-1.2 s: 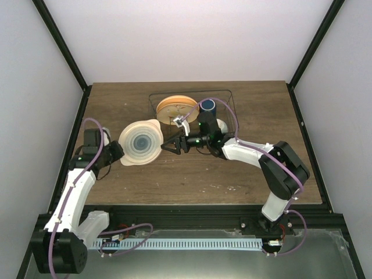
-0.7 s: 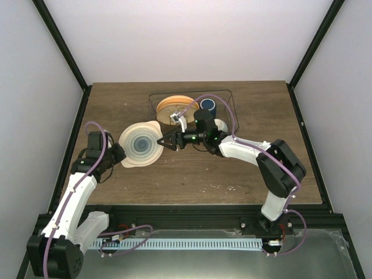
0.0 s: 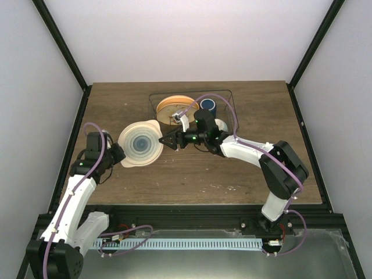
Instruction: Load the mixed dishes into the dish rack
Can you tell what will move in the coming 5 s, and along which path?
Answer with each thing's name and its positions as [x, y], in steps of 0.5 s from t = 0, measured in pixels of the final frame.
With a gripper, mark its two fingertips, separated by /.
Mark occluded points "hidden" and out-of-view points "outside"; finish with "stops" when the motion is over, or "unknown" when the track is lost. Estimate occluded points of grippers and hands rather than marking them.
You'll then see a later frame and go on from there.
cream plate with blue rings: [141, 144] [144, 143] [147, 144] [147, 144] [147, 146] [153, 151] [156, 152] [164, 134] [173, 131] [181, 120] [181, 120]
robot's left gripper: [120, 151]/[121, 150] [121, 150]/[122, 150] [126, 150]/[127, 150] [127, 151]/[127, 151] [127, 153]/[129, 152] [124, 153]/[127, 151] [114, 145]/[126, 139] [114, 146]/[127, 140] [116, 147]/[128, 141] stops
robot's right gripper: [159, 141]/[167, 135] [156, 143]/[163, 138] [154, 141]/[158, 139] [155, 140]/[159, 138] [156, 140]/[159, 138] [161, 144]/[163, 142] [163, 145]/[165, 142] [171, 128]/[173, 123] [182, 128]/[184, 124] [191, 119]/[193, 115] [191, 118]/[193, 113]

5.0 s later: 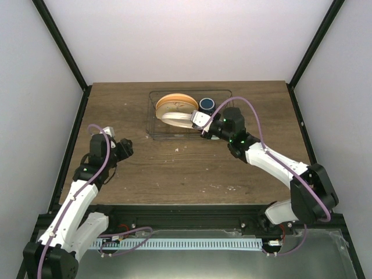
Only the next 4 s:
cream plate with blue rings: [181, 120] [180, 120] [180, 123] [178, 125] [177, 128] [179, 125] stops
robot's left gripper: [119, 147]/[131, 142] [120, 148]/[132, 143] [120, 148]/[133, 143] [121, 148]/[133, 143] [122, 148]/[134, 143] [122, 148]/[134, 143] [123, 148]/[135, 143] [120, 141]/[137, 135] [107, 127]/[123, 118]
robot's right gripper: [191, 118]/[193, 114] [190, 117]/[192, 112] [188, 122]/[189, 117] [183, 121]/[184, 116] [183, 123]/[184, 119] [184, 118]/[187, 108] [186, 117]/[190, 101] [200, 104]/[217, 86] [278, 97]/[300, 103]

